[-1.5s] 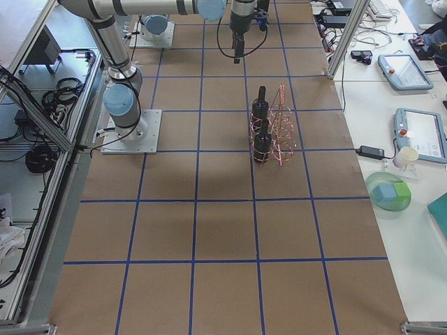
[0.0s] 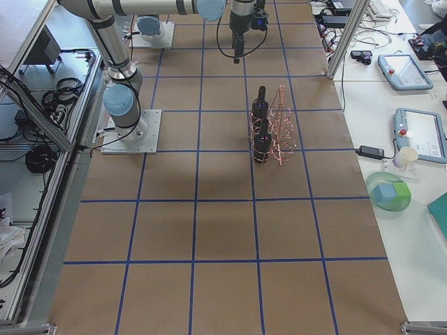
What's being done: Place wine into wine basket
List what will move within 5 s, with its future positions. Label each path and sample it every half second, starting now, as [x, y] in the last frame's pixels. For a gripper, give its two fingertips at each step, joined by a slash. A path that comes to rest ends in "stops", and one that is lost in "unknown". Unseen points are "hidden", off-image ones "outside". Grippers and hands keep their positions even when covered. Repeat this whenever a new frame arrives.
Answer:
dark wine bottle: [256, 13] [242, 27] [230, 41] [226, 48] [225, 52] [224, 54] stops
robot's left gripper: outside [245, 8]/[247, 12] [229, 23]/[232, 27] [225, 31]/[229, 34] [223, 35]/[226, 38] [224, 35]/[227, 38] [226, 35]/[229, 38] [226, 35]/[230, 38] [227, 36]/[230, 39] [225, 33]/[231, 39] [228, 23]/[237, 32]

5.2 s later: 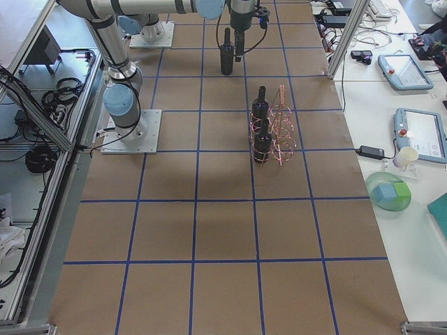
robot's left gripper: [232, 14]/[240, 23] outside outside stops
robot's right gripper: [237, 48]/[238, 61] [239, 39]/[241, 52] [233, 25]/[236, 37] [226, 18]/[229, 30] [224, 23]/[227, 34] [224, 29]/[226, 39] [223, 33]/[224, 41] [223, 36]/[224, 40] [224, 38]/[224, 38] [223, 35]/[225, 40] [224, 29]/[227, 40]

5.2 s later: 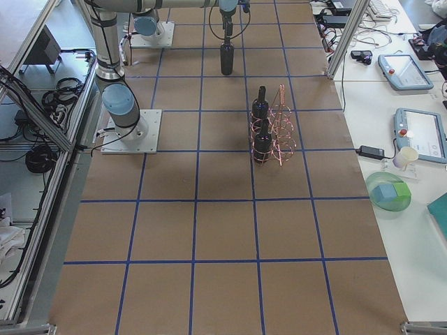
dark wine bottle: [227, 56] [227, 56] [230, 55] [234, 55] [237, 58] [238, 70] [239, 81] [243, 92] [254, 99] [260, 103] [262, 107]
robot's right gripper: [225, 30]/[227, 41] [226, 31]/[228, 41] [226, 36]/[227, 40] [229, 36]/[230, 40] [239, 33]/[241, 38] [239, 41]/[241, 45] [239, 56]/[241, 61] [241, 70]/[243, 75] [254, 73]/[257, 78] [261, 80]/[265, 85] [264, 84]/[267, 89]

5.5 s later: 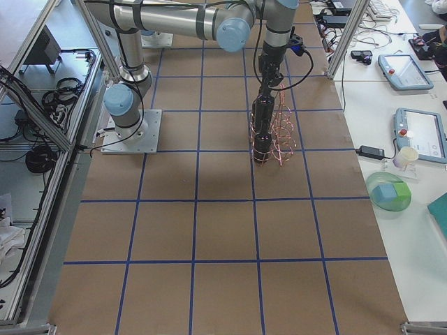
dark wine bottle: [264, 110] [264, 113] [265, 115] [264, 117] [264, 118] [263, 120] [263, 121] [262, 123] [262, 124] stops
robot's right gripper: [264, 86]/[268, 92] [266, 89]/[270, 94] [266, 92]/[270, 97] [266, 96]/[270, 102] [265, 99]/[268, 105] [265, 99]/[268, 104] [265, 100]/[268, 105] [264, 102]/[267, 108] [263, 105]/[266, 111] [262, 106]/[266, 113] [259, 93]/[268, 109]

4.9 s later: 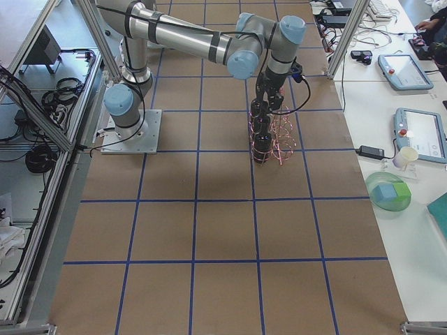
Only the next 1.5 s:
robot's right gripper: [260, 98]/[268, 111] [252, 71]/[259, 86] [247, 47]/[250, 62] [244, 43]/[247, 56]

